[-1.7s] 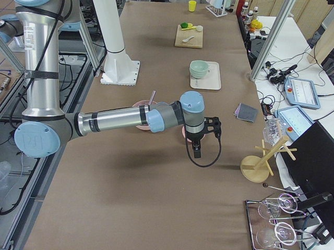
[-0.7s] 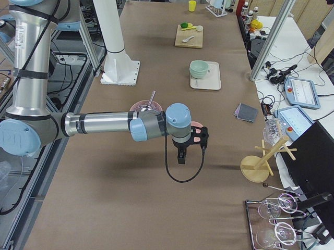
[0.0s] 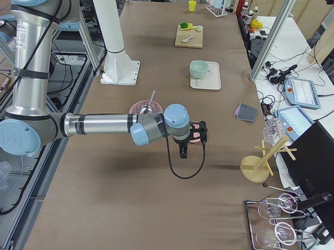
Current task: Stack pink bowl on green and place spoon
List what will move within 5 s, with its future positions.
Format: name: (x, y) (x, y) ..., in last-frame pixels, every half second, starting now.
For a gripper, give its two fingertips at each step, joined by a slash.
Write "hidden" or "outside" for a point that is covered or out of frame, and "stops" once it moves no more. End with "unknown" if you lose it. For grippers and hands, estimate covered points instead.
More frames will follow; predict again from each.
small pink bowl: (194, 132) (194, 132) (194, 132) (192, 132) (190, 130) (195, 102) (200, 74) (204, 55) (202, 58) (201, 61) (200, 64)
robot's left gripper: outside outside outside outside outside (183, 3)/(184, 5) (186, 12)/(189, 14) (188, 19)/(192, 21) (187, 26)/(192, 29) (187, 33)/(191, 37) (187, 36)/(191, 40)
robot's right gripper: (185, 137)/(186, 154) (190, 132)/(190, 148) (192, 130)/(193, 143) (189, 136)/(190, 146) (189, 141)/(189, 142) (201, 112)/(201, 112) (204, 71)/(204, 72) (198, 62)/(198, 62) (197, 65)/(197, 65) (197, 66)/(196, 66) (200, 62)/(197, 68)

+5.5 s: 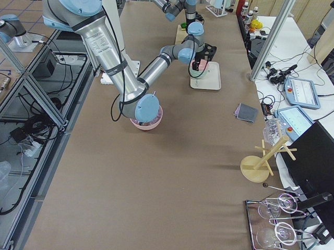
white spoon: hidden hidden (193, 44) (199, 52) (200, 60) (200, 62) stops
robot's left gripper: (189, 39)/(191, 40) (189, 40)/(189, 40) (193, 44)/(193, 44) (200, 54)/(200, 54) (199, 55)/(202, 56) (192, 37)/(198, 40) (188, 24)/(190, 28) (189, 9)/(188, 13) outside/(186, 4) outside/(184, 1) outside
robot's right gripper: (203, 60)/(197, 71) (206, 62)/(201, 73) (208, 78)/(203, 91) (204, 99)/(201, 113) (202, 104)/(199, 118) (203, 107)/(201, 121) (205, 122)/(205, 137) (201, 140)/(202, 157) (195, 147)/(197, 165) (192, 148)/(194, 165) (188, 153)/(190, 170)

